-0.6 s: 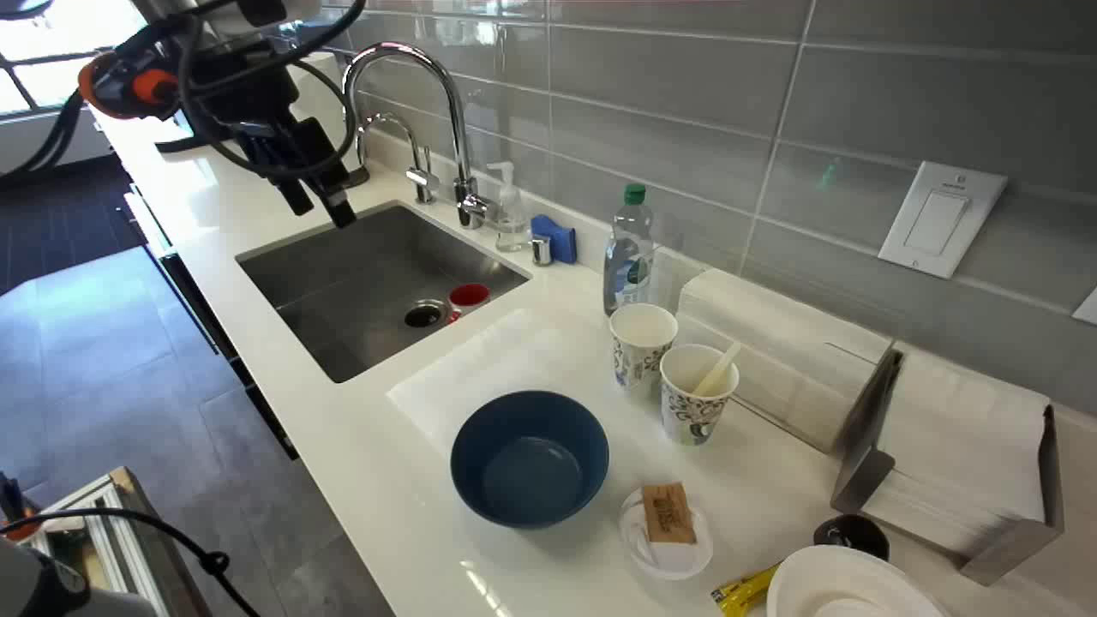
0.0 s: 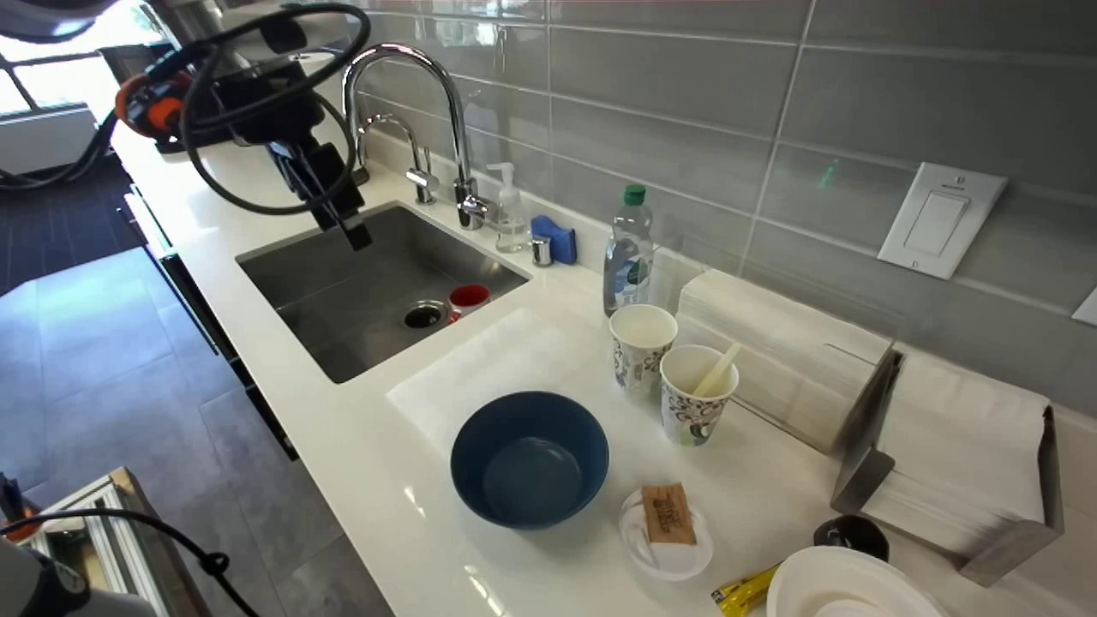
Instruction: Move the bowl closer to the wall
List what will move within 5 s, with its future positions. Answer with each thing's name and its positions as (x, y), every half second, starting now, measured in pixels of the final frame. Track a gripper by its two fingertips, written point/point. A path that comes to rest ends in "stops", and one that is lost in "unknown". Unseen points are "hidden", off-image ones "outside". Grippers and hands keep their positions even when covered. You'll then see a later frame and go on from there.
dark blue bowl: (530, 459) (530, 459) (530, 459) (530, 459) (530, 459) (530, 446) (525, 419) (496, 343) (475, 308) (476, 306) (500, 300)
gripper: (365, 245)/(336, 227) (425, 337)/(405, 306) (469, 405)/(449, 363) (487, 441)/(468, 399) (499, 446)/(484, 424) (498, 421)/(495, 418) (493, 383)/(491, 381) (450, 318)/(447, 317) (431, 295)/(429, 296) (431, 294)/(429, 295) (460, 284)/(457, 285)

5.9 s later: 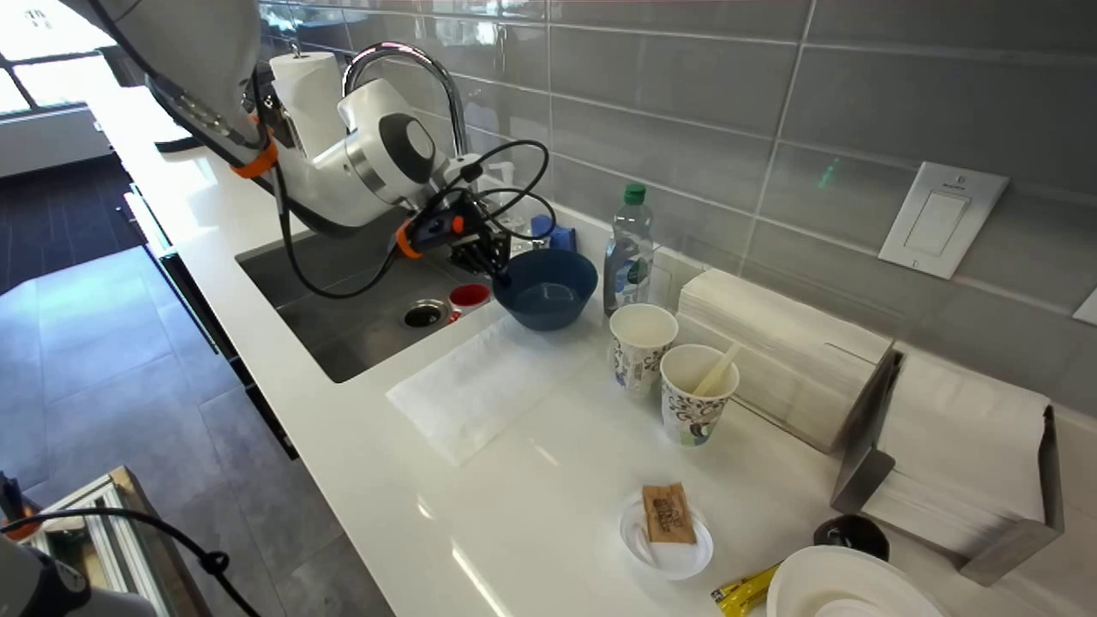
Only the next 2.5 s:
gripper: (507, 284)/(505, 285) (515, 290)/(513, 290) (517, 287)/(505, 290) (501, 257)/(473, 263) (427, 233)/(395, 233) (386, 214)/(353, 207)

